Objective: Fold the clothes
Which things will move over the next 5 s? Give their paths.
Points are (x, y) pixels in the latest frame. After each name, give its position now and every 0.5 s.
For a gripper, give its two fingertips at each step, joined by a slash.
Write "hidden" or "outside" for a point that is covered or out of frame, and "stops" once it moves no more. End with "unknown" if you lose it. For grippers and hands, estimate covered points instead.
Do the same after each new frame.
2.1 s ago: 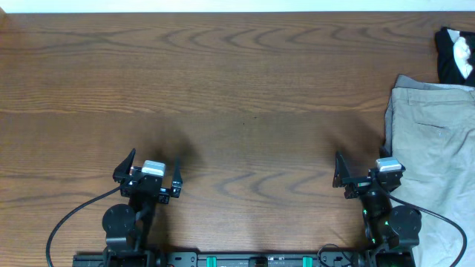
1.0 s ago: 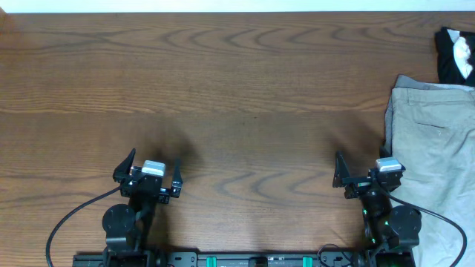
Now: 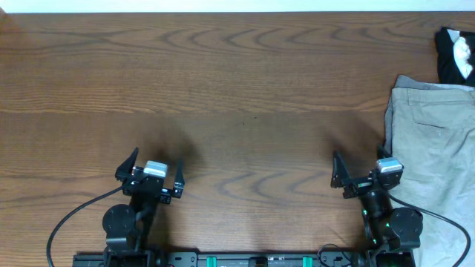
khaki shorts: (436, 168) (436, 168) (436, 168) (436, 168) (436, 168) (436, 168) (436, 168) (436, 166) (436, 164) (419, 153) (408, 147)
robot's left gripper: (141, 150)/(180, 160) (144, 139)/(185, 152) (138, 95)/(179, 102) (143, 77)/(183, 84) (147, 75)/(184, 82) stops
robot's right gripper: (334, 152)/(372, 145) (332, 142)/(366, 138) (338, 78)/(375, 83) (365, 65)/(396, 76) (387, 91)/(411, 104) (394, 97)/(407, 105) (391, 99)/(404, 106) (398, 109)/(403, 111) (411, 88)/(411, 88) (357, 56)/(357, 56) (269, 57)/(270, 57)

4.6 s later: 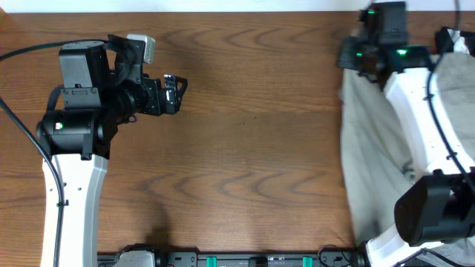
khaki shorts: (413, 151) (407, 146) (405, 145) (405, 145) (395, 141) (372, 138) (360, 142) (358, 143) (358, 143) (296, 136) (233, 132)
robot's left gripper: (149, 76)/(185, 82) (148, 76)/(186, 82) (152, 77)/(190, 83) (165, 79)/(201, 86) (165, 80)/(202, 87) (164, 81)/(201, 87) (210, 88)/(236, 91) (246, 97)/(264, 94) (260, 96)/(260, 96) (178, 96)/(178, 96) (112, 121)/(113, 121)
robot's right gripper: (341, 50)/(341, 50) (257, 65)/(258, 65) (292, 62)/(307, 62) (301, 79)/(316, 81) (291, 81)/(291, 81) (224, 101)/(238, 95) (312, 48)/(333, 51) (334, 52)/(356, 57) (333, 55)/(356, 60) (334, 55)/(358, 60) (315, 81)/(337, 81)

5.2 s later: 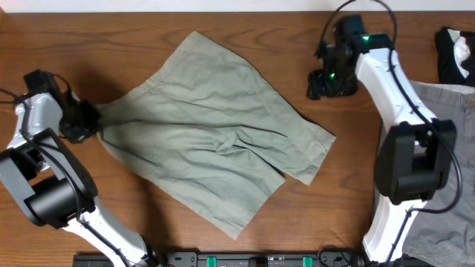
khaki shorts: (212, 132) (206, 132) (206, 132) (214, 127) (219, 122) (219, 122) (219, 122) (219, 122) (219, 122) (219, 122) (227, 119)
robot's left gripper: (98, 127)/(98, 127) (75, 106)/(85, 97) (52, 91)/(71, 77) (66, 88)/(86, 75) (86, 81)/(107, 70) (90, 82)/(110, 71) (94, 90)/(114, 79) stops
robot's right gripper: (307, 99)/(326, 96) (293, 124)/(306, 117) (307, 146)/(314, 142) (329, 97)/(329, 97) (344, 59)/(345, 58) (343, 65)/(357, 64) (337, 86)/(342, 85) (355, 66)/(358, 66) (336, 77)/(355, 76) (343, 79)/(343, 79) (356, 46)/(358, 46)

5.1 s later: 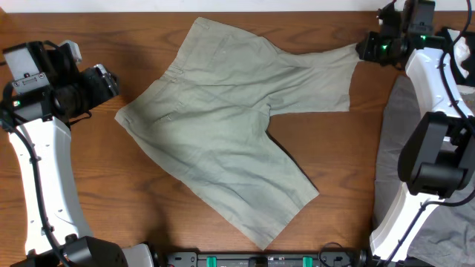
khaki shorts: (229, 118) (229, 119) (229, 119) (229, 119) (229, 119) (230, 118) (246, 107) stops
robot's left gripper: (92, 90)/(116, 78) (100, 94)/(125, 84) (101, 92)/(127, 83) (101, 93)/(127, 83) (100, 93)/(128, 83) (100, 93)/(128, 83) (100, 93)/(128, 83) (100, 93)/(129, 83) (100, 93)/(129, 83) (102, 98)/(130, 87) (120, 98)/(148, 93)
robot's right gripper: (358, 47)/(361, 48) (354, 63)/(369, 67) (315, 67)/(330, 60) (324, 61)/(324, 61) (322, 58)/(331, 53) (320, 64)/(320, 64) (333, 33)/(336, 33) (338, 57)/(347, 59) (338, 54)/(339, 54) (340, 36)/(340, 37) (356, 33)/(363, 36)

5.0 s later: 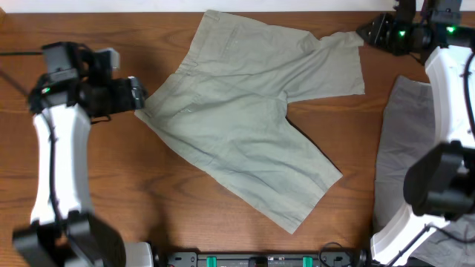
khaki shorts: (248, 106) (248, 106) (238, 117) (228, 127) (223, 132) (236, 135) (241, 136) (222, 135) (204, 133) (197, 133) (195, 129)
robot's left gripper: (117, 97)/(146, 92) (133, 115)/(158, 110) (142, 135)/(143, 135) (128, 173)/(128, 172) (112, 167)/(126, 159) (132, 125)/(148, 120) (161, 114)/(162, 114) (168, 118)/(168, 118) (122, 132)/(123, 132) (128, 129)/(134, 126) (111, 106)/(129, 98)
robot's right gripper: (357, 31)/(362, 33) (329, 72)/(339, 75) (320, 79)/(329, 80) (309, 84)/(316, 86) (313, 101)/(313, 101) (342, 112)/(344, 112) (339, 89)/(349, 91) (337, 89)/(346, 91) (312, 96)/(321, 97) (287, 100)/(292, 100) (284, 93)/(284, 93)

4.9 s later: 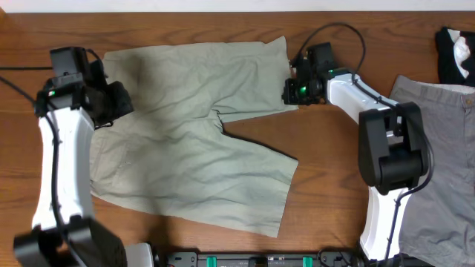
khaki shorts: (191, 133) (209, 116) (226, 113) stops
robot's left gripper: (114, 106)/(129, 100) (112, 106)/(133, 96) (115, 132)/(144, 121) (112, 179)/(140, 159) (128, 179)/(140, 168) (133, 175)/(136, 172) stops
robot's right gripper: (284, 96)/(284, 96) (303, 66)/(303, 66) (331, 58)/(335, 61) (354, 62)/(364, 66) (338, 84)/(348, 87) (333, 124)/(348, 129) (312, 184)/(329, 190) (303, 203)/(323, 213) (308, 200)/(321, 208) (314, 200)/(317, 201) (313, 208)/(326, 215)

